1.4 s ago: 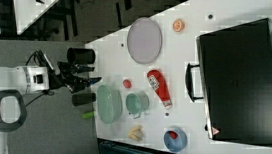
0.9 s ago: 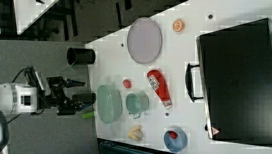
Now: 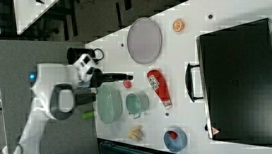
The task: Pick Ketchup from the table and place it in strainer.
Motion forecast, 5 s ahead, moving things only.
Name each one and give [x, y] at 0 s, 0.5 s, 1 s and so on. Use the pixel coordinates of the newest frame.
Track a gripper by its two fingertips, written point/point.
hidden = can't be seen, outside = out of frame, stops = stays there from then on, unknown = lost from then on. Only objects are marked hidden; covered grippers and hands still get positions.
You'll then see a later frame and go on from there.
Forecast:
red ketchup bottle: [159, 88] [159, 88] [159, 88] [159, 89] [153, 90] [132, 91] [113, 92] [105, 98] [97, 104] [98, 105] [105, 104]
robot gripper: [126, 77]/[133, 77] [137, 77]/[143, 78] [147, 77]/[154, 79] [155, 81]/[161, 83] [151, 85]/[159, 87] [130, 86]/[139, 87] [111, 87]/[120, 88] [102, 94]/[111, 96] [94, 101]/[103, 103] [88, 100]/[98, 103] [83, 95]/[93, 100]

